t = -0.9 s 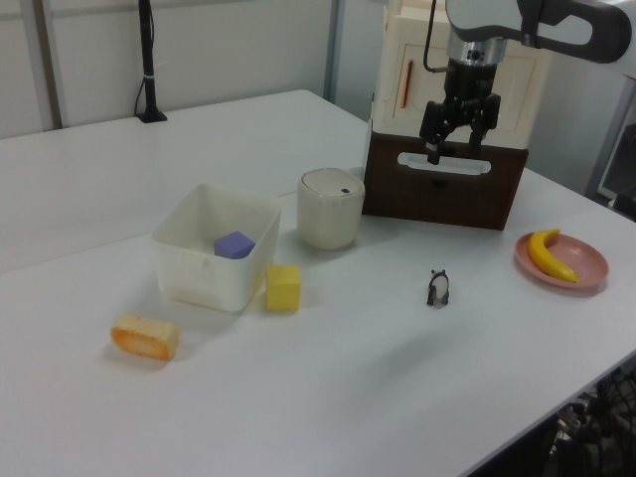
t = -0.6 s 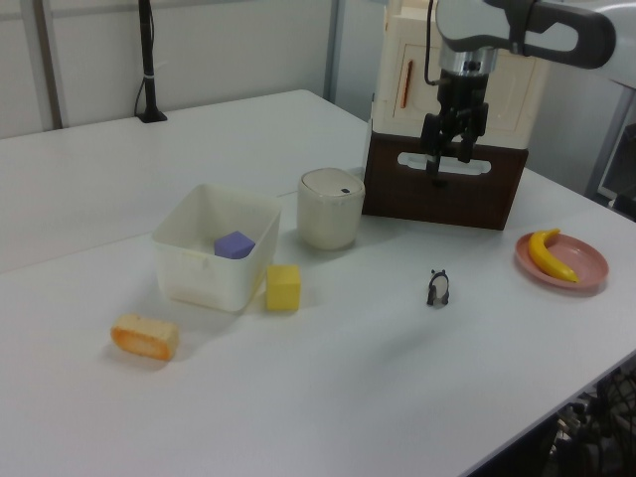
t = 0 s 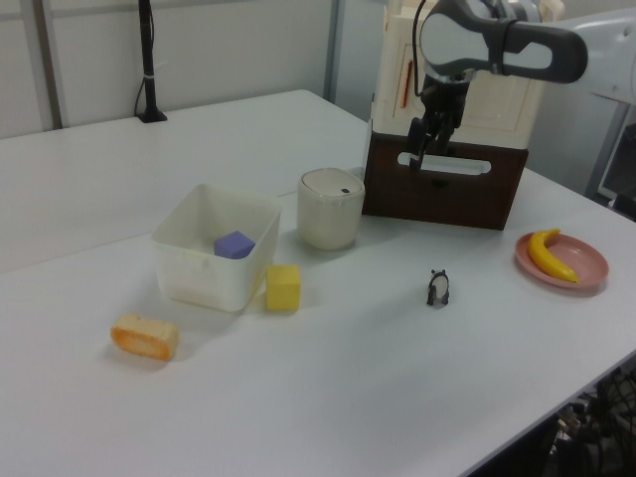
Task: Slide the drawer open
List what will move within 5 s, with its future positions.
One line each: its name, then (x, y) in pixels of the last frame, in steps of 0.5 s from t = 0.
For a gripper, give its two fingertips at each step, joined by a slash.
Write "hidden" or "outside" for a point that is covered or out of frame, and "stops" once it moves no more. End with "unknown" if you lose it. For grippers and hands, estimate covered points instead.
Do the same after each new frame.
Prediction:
dark brown drawer with white handle: (446, 163) (446, 163) (446, 163) (446, 163) (446, 163) (446, 164) (447, 171) (448, 179) stops
gripper: (440, 151)/(416, 168) (435, 155)/(420, 181) (441, 159)/(436, 184) (439, 164)/(434, 187) (440, 167)/(439, 173) (440, 169)/(439, 174) (440, 179)/(439, 184) (441, 193)/(440, 198) (440, 190)/(434, 211) (437, 178)/(418, 204) (444, 179)/(407, 190)

